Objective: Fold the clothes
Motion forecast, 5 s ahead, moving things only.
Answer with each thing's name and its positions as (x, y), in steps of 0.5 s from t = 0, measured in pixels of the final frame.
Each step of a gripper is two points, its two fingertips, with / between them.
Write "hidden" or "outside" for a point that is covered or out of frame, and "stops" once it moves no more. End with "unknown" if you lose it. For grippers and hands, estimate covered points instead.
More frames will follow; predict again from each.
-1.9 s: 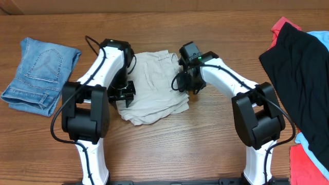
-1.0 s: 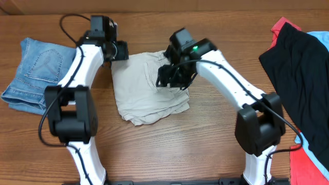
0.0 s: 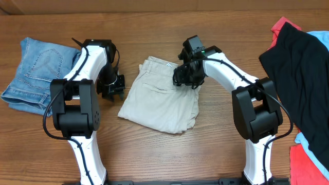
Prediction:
beige shorts: (162, 97) (162, 97) (162, 97) (164, 97) (154, 97) (84, 87) (51, 70) (44, 61) (40, 53) (37, 46) (35, 55)
robot's left gripper: (115, 100)/(123, 99) (120, 71)/(138, 67) (132, 75)/(147, 71) (154, 79)/(157, 78) (138, 78)/(139, 78) (59, 66)/(60, 66) (26, 54)/(27, 54) (32, 42)/(34, 42) (20, 23)/(22, 23) (20, 33)/(21, 33) (7, 45)/(19, 43)
robot's right gripper: (175, 84)/(188, 83) (176, 84)/(188, 83) (176, 84)/(188, 83) (177, 84)/(190, 83) (183, 81)/(197, 80) (201, 60)/(217, 61) (201, 62)/(217, 63) stops

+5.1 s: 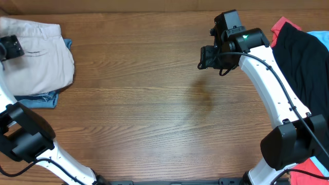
robot's left gripper: outside/(17, 46) outside (55, 29)/(82, 21) (94, 59)/(122, 58) (99, 83)/(127, 84) (90, 95)/(121, 97) (88, 108)/(117, 109) (92, 109)/(120, 111) (94, 112)/(121, 114) stops
robot's right gripper: (201, 63)/(218, 64) (200, 63)/(219, 64) (193, 47)/(218, 47) (198, 58)/(223, 60) (207, 76)/(233, 80) (222, 83)/(249, 85) (220, 85)/(246, 87) (217, 96)/(243, 97) (234, 91)/(263, 91) (232, 102)/(260, 98) (230, 106)/(257, 102)

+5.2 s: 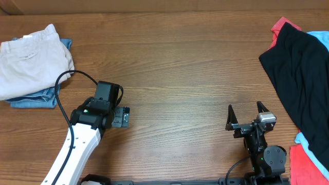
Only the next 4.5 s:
robot's left gripper: (96, 114)/(122, 116) (96, 114)/(122, 116) (96, 114)/(122, 116) (82, 113)/(111, 110) (86, 108)/(114, 107) stops

